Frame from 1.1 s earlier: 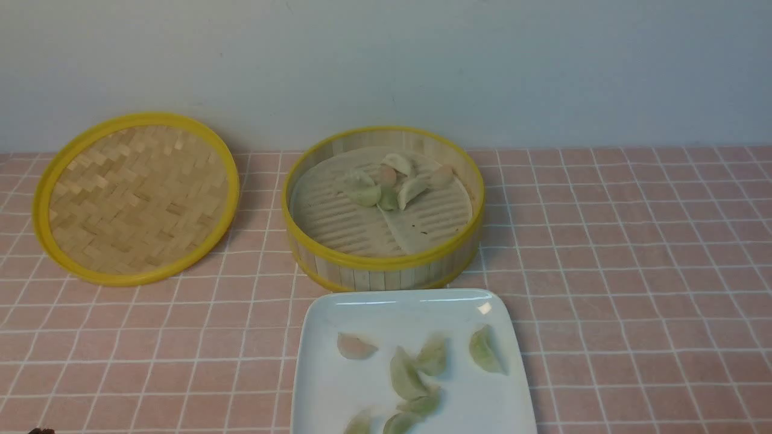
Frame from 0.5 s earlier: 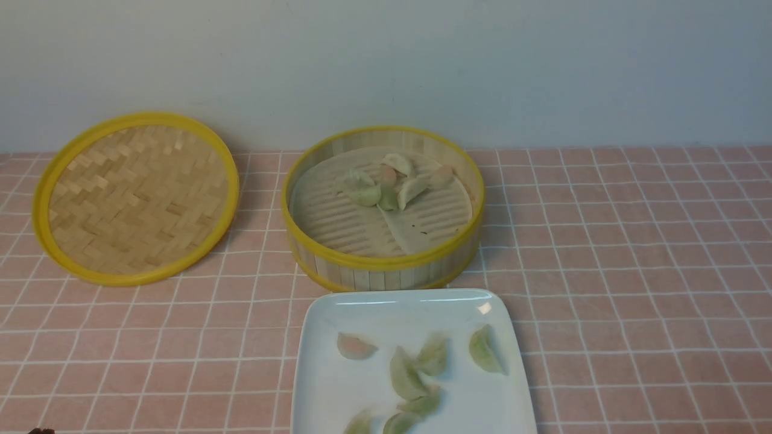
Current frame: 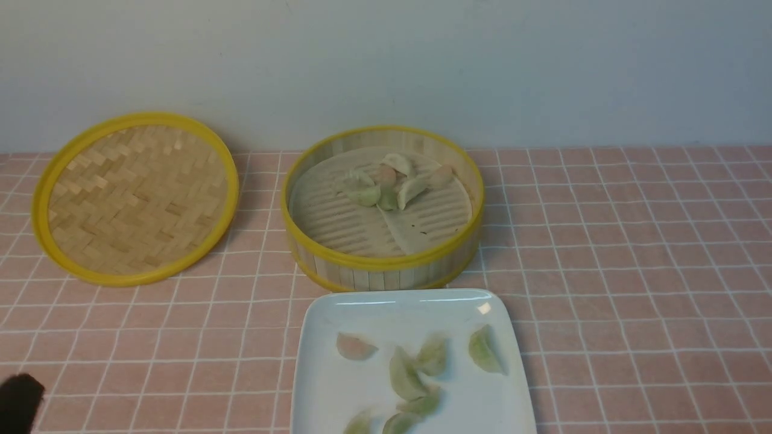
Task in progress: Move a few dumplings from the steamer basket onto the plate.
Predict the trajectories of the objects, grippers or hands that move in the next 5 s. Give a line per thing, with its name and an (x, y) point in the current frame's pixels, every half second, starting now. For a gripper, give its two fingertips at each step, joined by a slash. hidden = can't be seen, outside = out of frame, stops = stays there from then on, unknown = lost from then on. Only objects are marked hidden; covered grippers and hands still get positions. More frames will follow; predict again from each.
green dumpling: (363, 193) (363, 193) (363, 193) (363, 193) (363, 193) hidden (375, 203) (377, 347) (365, 387) stops
pale white dumpling: (355, 181) (355, 181) (355, 181) (355, 181) (355, 181) hidden (355, 181) hidden hidden (355, 181) (339, 149)
robot's left gripper: (37, 395)/(37, 395) outside (201, 160)/(201, 160) (344, 159)/(344, 159) (361, 179)/(377, 190) (362, 195)/(377, 204) (358, 118)/(378, 123) (388, 341)/(405, 354) (371, 298)/(400, 315) (354, 140)/(359, 142) (343, 169)/(372, 188)

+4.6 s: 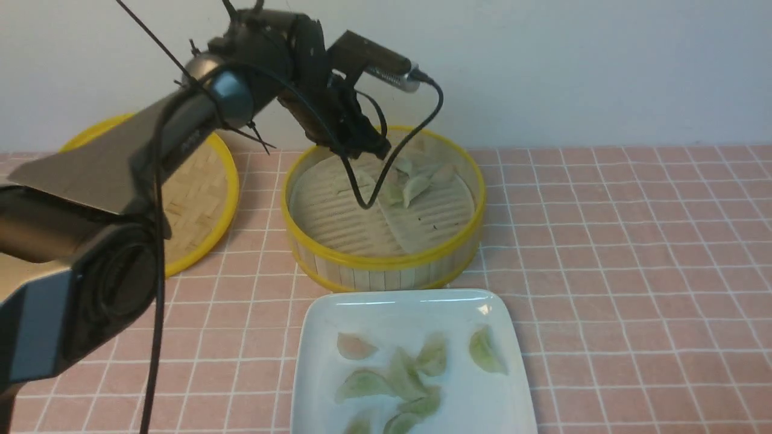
pale white dumpling: (355, 181) (337, 143) (320, 106) (378, 290) (406, 332) (380, 330) stops
robot's left gripper: (354, 147)/(363, 152) (344, 171)/(370, 187) (319, 110)/(331, 116) (384, 317)/(396, 326) (412, 316)/(431, 335) (356, 218)/(360, 220) (195, 177)/(195, 177) outside (40, 357)/(40, 357) outside outside

